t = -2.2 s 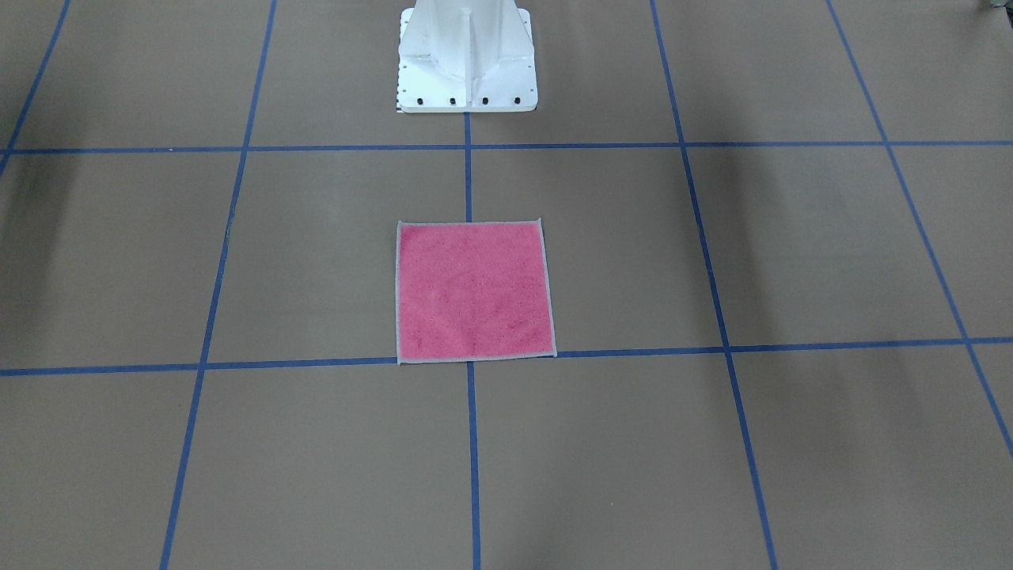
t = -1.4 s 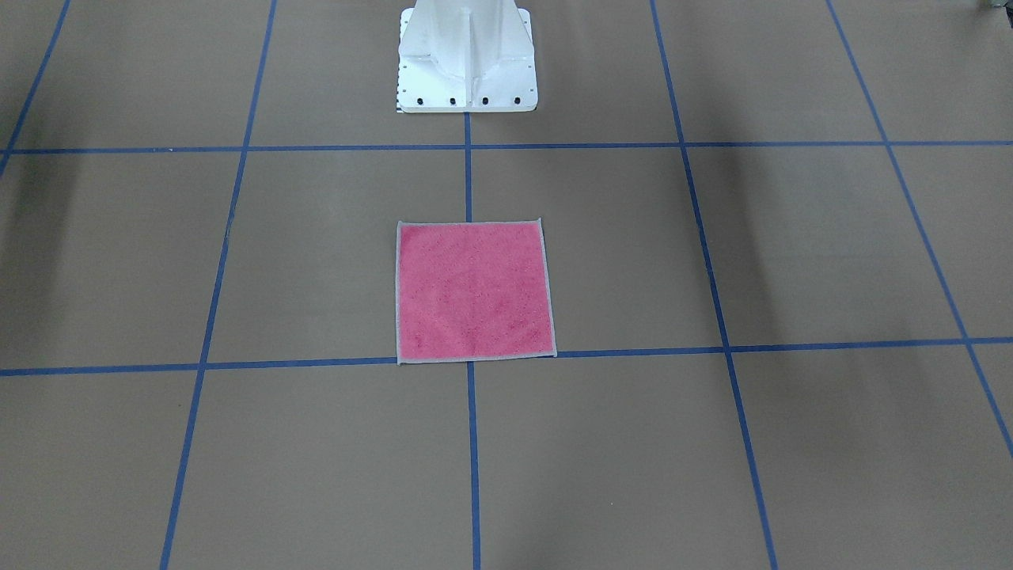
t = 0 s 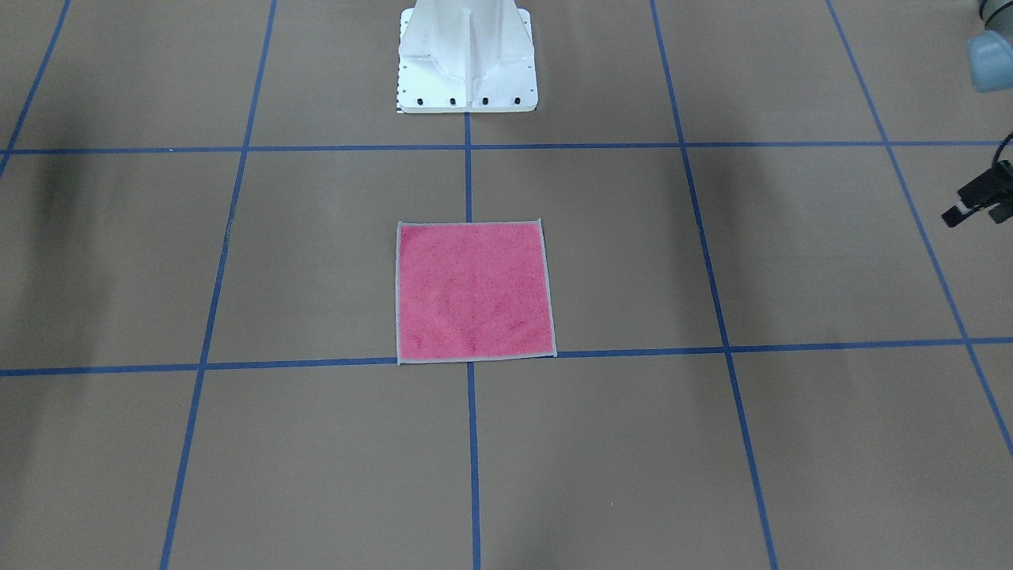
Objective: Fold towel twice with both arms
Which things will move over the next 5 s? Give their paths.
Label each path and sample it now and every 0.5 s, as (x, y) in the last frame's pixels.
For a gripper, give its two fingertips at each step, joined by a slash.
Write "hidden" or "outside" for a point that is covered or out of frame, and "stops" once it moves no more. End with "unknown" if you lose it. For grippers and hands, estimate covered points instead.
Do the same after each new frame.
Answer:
robot's left gripper: (993, 221)/(950, 223) (852, 229)/(812, 235) (722, 231)/(680, 241) (630, 219)/(589, 230) (586, 204)/(546, 217) (579, 200)/(536, 213) stops
robot's right gripper: outside (161, 247)/(110, 250) (304, 242)/(256, 239) (400, 227)/(357, 218) (417, 227)/(379, 215) (421, 231)/(386, 219) (417, 231)/(391, 221) (415, 228)/(395, 220) (411, 228)/(397, 222) stops

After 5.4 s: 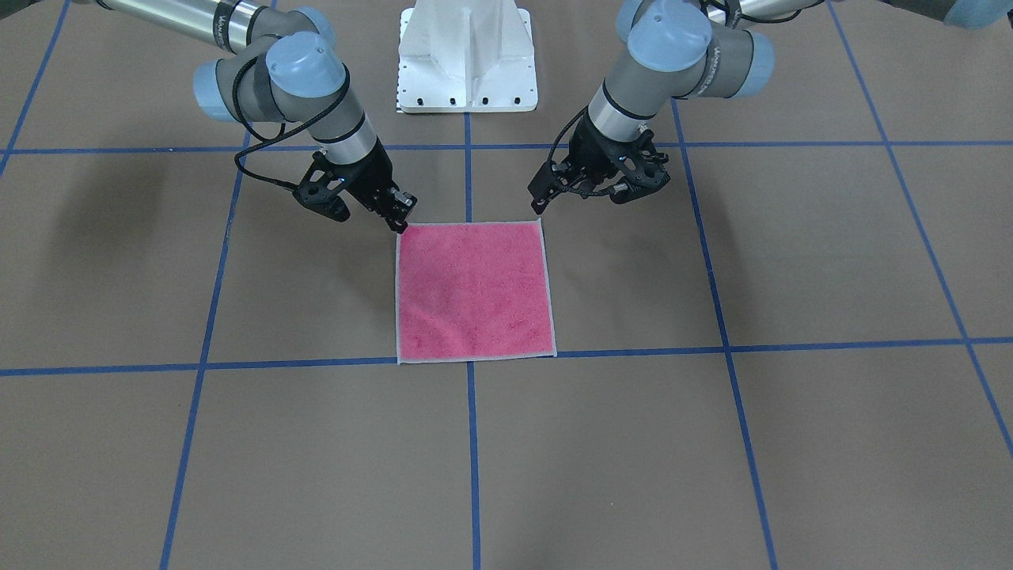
pink and grey towel: (473, 291) (473, 291) (473, 291) (472, 290) (471, 289) (470, 289) (470, 287) (470, 286) (470, 284) (469, 278) (466, 268)
robot's left gripper: (578, 197)/(536, 211) (579, 198)/(536, 211) (581, 203)/(540, 218) (569, 211)/(533, 224) (545, 220)/(533, 225) (541, 222)/(537, 224) (540, 219)/(531, 222) (538, 219)/(531, 221) (533, 217)/(533, 217) (526, 200)/(526, 200) (519, 186)/(519, 186)
robot's right gripper: (404, 230)/(399, 228) (403, 228)/(401, 227) (401, 224)/(401, 224) (397, 221)/(397, 221) (398, 219)/(398, 219) (398, 219)/(398, 219) (397, 219)/(397, 219) (397, 219)/(397, 219) (397, 219)/(397, 219) (392, 211)/(392, 211) (395, 193)/(395, 193)

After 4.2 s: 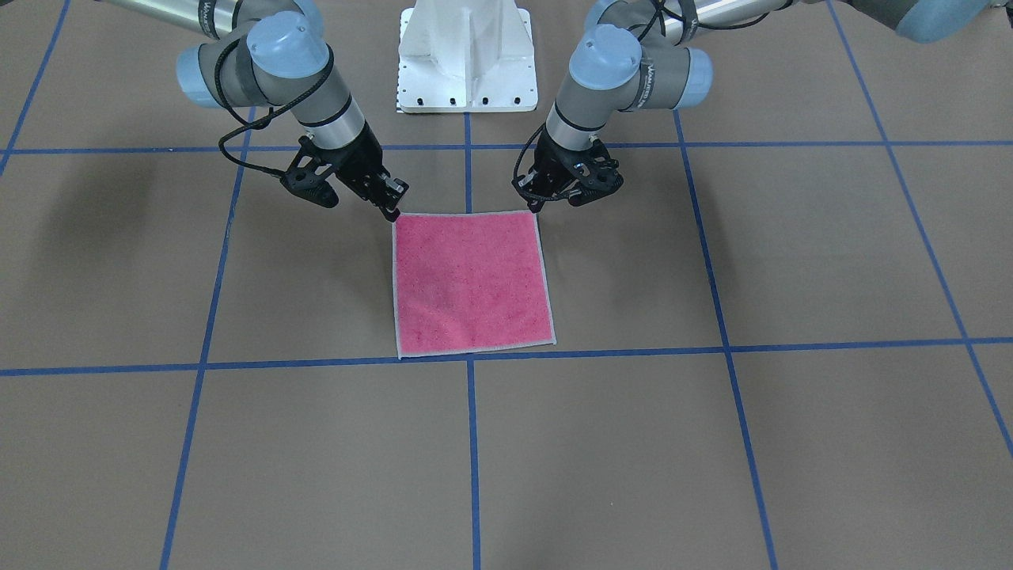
pink and grey towel: (470, 283) (468, 274) (464, 264) (459, 253) (456, 246) (454, 256) (455, 264) (456, 269) (456, 273) (457, 278) (457, 282)
robot's left gripper: (532, 211)/(531, 211) (522, 191)/(522, 191) (519, 184)/(518, 184) (515, 175)/(515, 175) (514, 181)/(514, 181) (519, 209)/(519, 209) (518, 235)/(518, 235) (521, 255)/(520, 255) (522, 270)/(522, 270) (527, 278)/(527, 278) (529, 281)/(529, 281)
robot's right gripper: (396, 218)/(396, 218) (393, 205)/(393, 205) (392, 185)/(392, 185) (389, 173)/(389, 173) (390, 177)/(390, 177) (389, 202)/(389, 202) (389, 244)/(389, 244) (387, 267)/(387, 267) (387, 270)/(387, 270) (390, 279)/(390, 279) (387, 292)/(387, 292)

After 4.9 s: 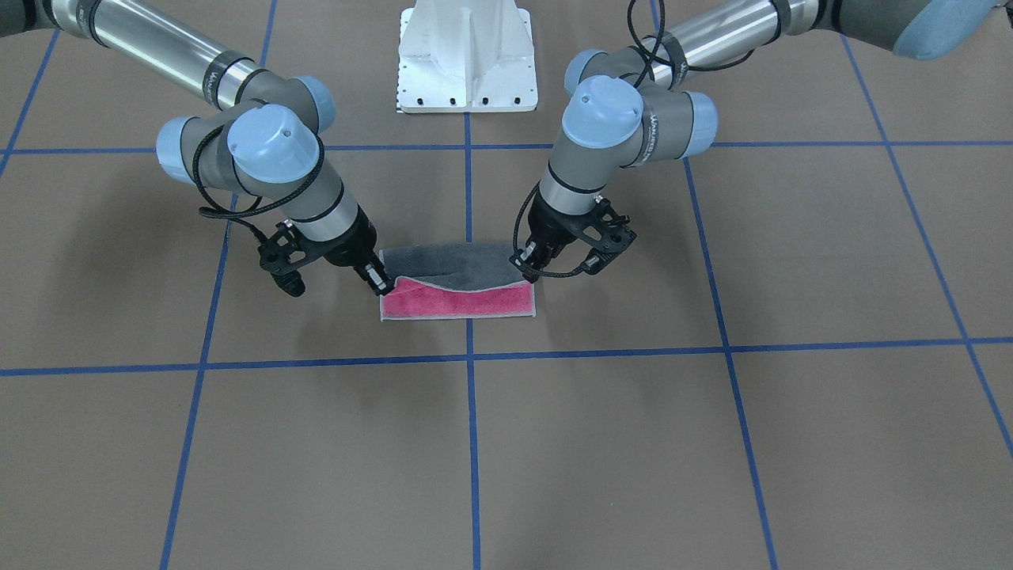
robot's left gripper: (528, 280)/(528, 280) (532, 283)/(532, 283) (532, 287)/(532, 287) (535, 294)/(535, 294) (531, 297)/(531, 297) (535, 306)/(535, 306) (537, 308)/(534, 310) (549, 312)/(527, 330) (551, 316)/(529, 335) stops
robot's right gripper: (389, 290)/(389, 290) (385, 295)/(385, 295) (387, 302)/(387, 302) (387, 303)/(387, 303) (387, 303)/(387, 303) (387, 303)/(387, 303) (386, 305)/(385, 304) (395, 317)/(376, 290) (391, 304)/(370, 266) (391, 280)/(377, 242) (398, 266)/(383, 230)

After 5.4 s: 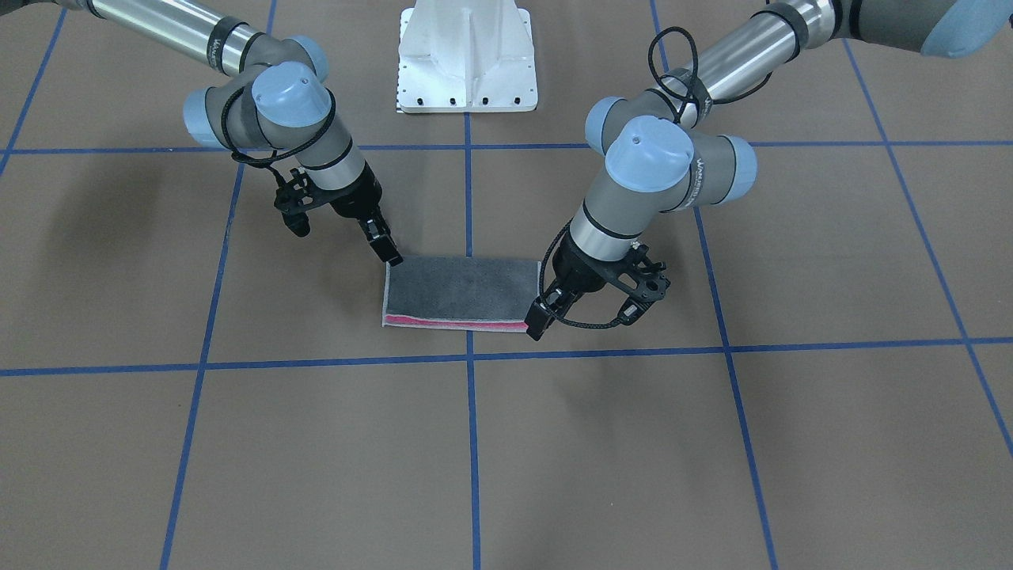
pink and grey towel: (462, 293) (462, 292) (461, 292) (460, 291) (459, 289) (460, 272) (461, 247) (462, 222) stops
robot's left gripper: (556, 316)/(532, 337) (557, 315)/(533, 336) (557, 315)/(533, 336) (559, 315)/(535, 336) (559, 315)/(535, 336) (556, 313)/(533, 334) (554, 312)/(530, 332) (550, 304)/(525, 324) (543, 278)/(520, 295) (529, 263)/(512, 274) (522, 255)/(506, 264)
robot's right gripper: (398, 263)/(384, 231) (398, 262)/(386, 235) (399, 263)/(388, 238) (394, 253)/(394, 253) (396, 249)/(396, 249) (392, 217)/(392, 217) (420, 164)/(420, 164) (444, 149)/(444, 148) (424, 196)/(414, 172) (403, 230)/(385, 193) (401, 234)/(384, 197)

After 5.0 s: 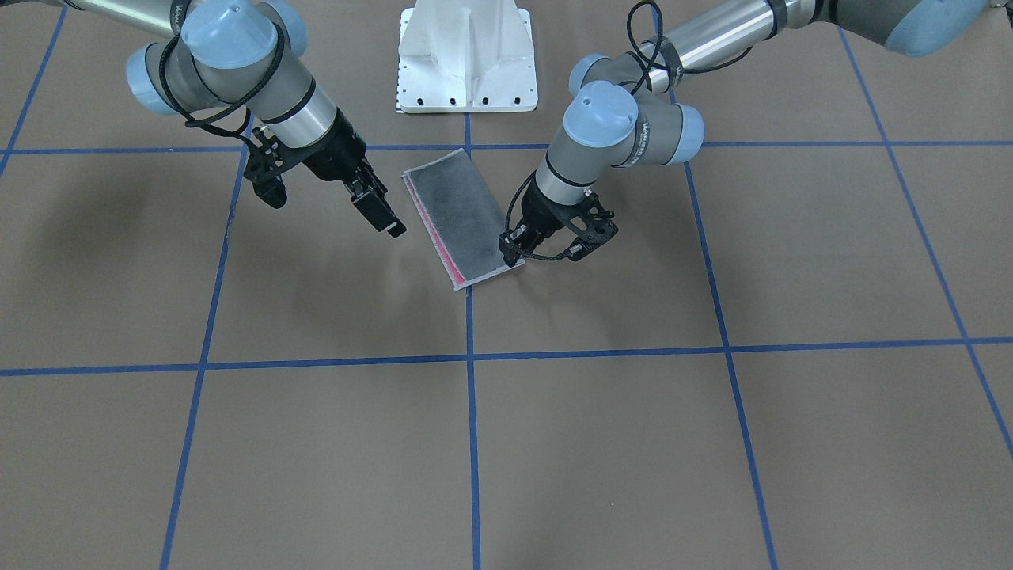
pink and grey towel: (462, 220) (465, 235) (468, 250) (470, 264) (471, 275) (471, 287) (472, 291) (472, 291) (472, 288) (473, 283) (473, 277)
robot's left gripper: (522, 255)/(506, 263) (512, 259)/(512, 259) (506, 272)/(506, 272) (483, 321)/(482, 322) (502, 327)/(480, 337) (547, 267)/(513, 287) (530, 230)/(504, 246) (516, 218)/(493, 230) (508, 223)/(496, 229) (501, 225)/(501, 225) (494, 202)/(493, 202)
robot's right gripper: (401, 234)/(384, 197) (401, 234)/(383, 197) (396, 239)/(379, 202) (385, 251)/(368, 214) (379, 259)/(362, 222) (377, 263)/(359, 227) (375, 266)/(357, 230) (374, 266)/(356, 231) stops

